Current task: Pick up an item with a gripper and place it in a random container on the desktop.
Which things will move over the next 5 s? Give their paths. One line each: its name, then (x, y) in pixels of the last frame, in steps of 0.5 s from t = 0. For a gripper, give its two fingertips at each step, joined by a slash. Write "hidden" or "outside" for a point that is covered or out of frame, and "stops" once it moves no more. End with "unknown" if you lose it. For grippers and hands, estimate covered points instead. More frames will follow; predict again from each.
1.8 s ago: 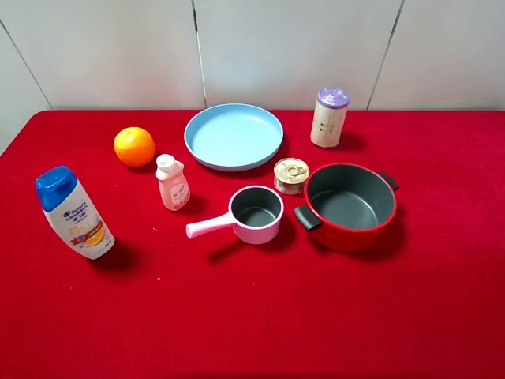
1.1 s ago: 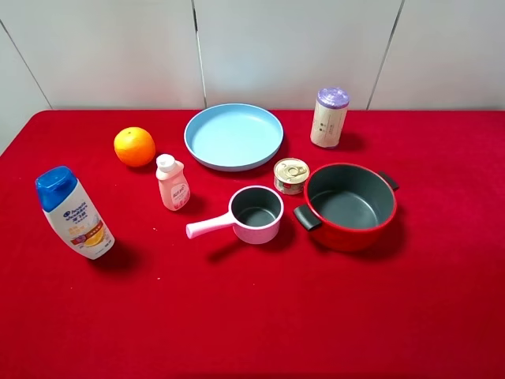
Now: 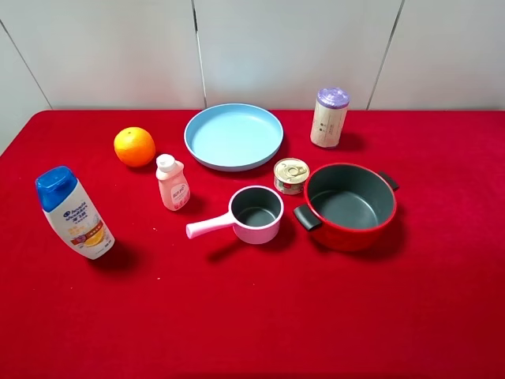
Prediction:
black robot gripper: outside outside outside outside outside outside (35, 207)/(10, 159) (84, 191)/(53, 146) (102, 218)/(73, 169) (106, 234)/(78, 184) (97, 235)/(69, 185)

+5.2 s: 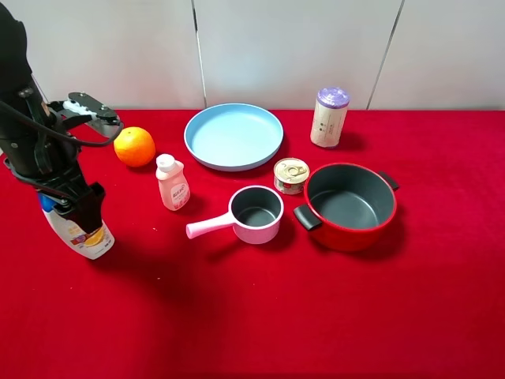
white shampoo bottle with blue cap: (75, 213) (76, 214) (77, 214) (78, 206) (82, 187) (107, 161) (136, 137) (196, 135) (255, 138) (312, 141) (327, 158)
black robot gripper: (93, 233)/(66, 183) (84, 224)/(71, 195) (80, 220)/(73, 201) (82, 212)/(74, 193) (86, 192)/(78, 173) (110, 161)/(101, 143) (138, 131)/(128, 113) (199, 129)/(188, 111) (260, 134)/(250, 116) (320, 139)/(311, 121) (335, 157)/(326, 139)

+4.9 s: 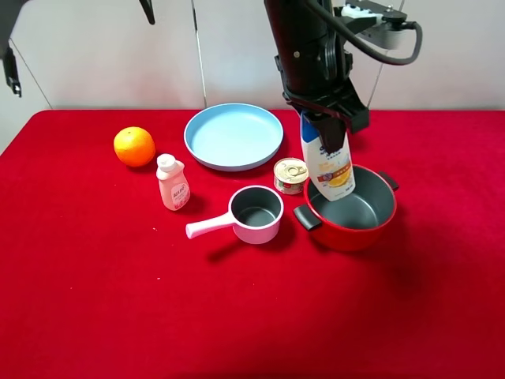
white shampoo bottle with blue cap: (326, 153) (329, 175) (336, 178) (354, 171) (349, 182) (341, 182) (335, 184) (345, 184) (351, 184) stops
black robot gripper: (335, 152)/(325, 133) (338, 175)/(330, 157) (344, 178)/(335, 160) (361, 173)/(352, 156) (357, 183)/(347, 166) (349, 183)/(341, 166) (345, 186)/(336, 166) (349, 195)/(329, 159) (351, 200)/(324, 154) (351, 201)/(319, 149) (350, 136)/(298, 85)

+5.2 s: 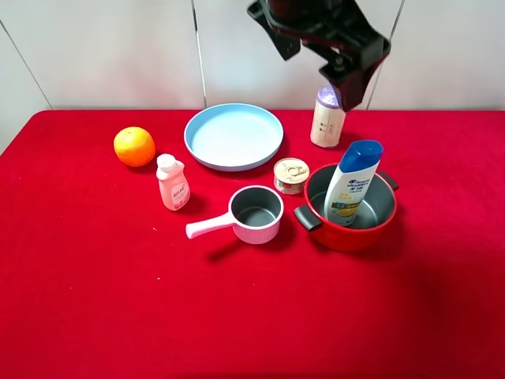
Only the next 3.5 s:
black robot gripper: (350, 111)/(289, 59) (262, 138)/(206, 76) (153, 208)/(110, 128) outside outside outside outside outside

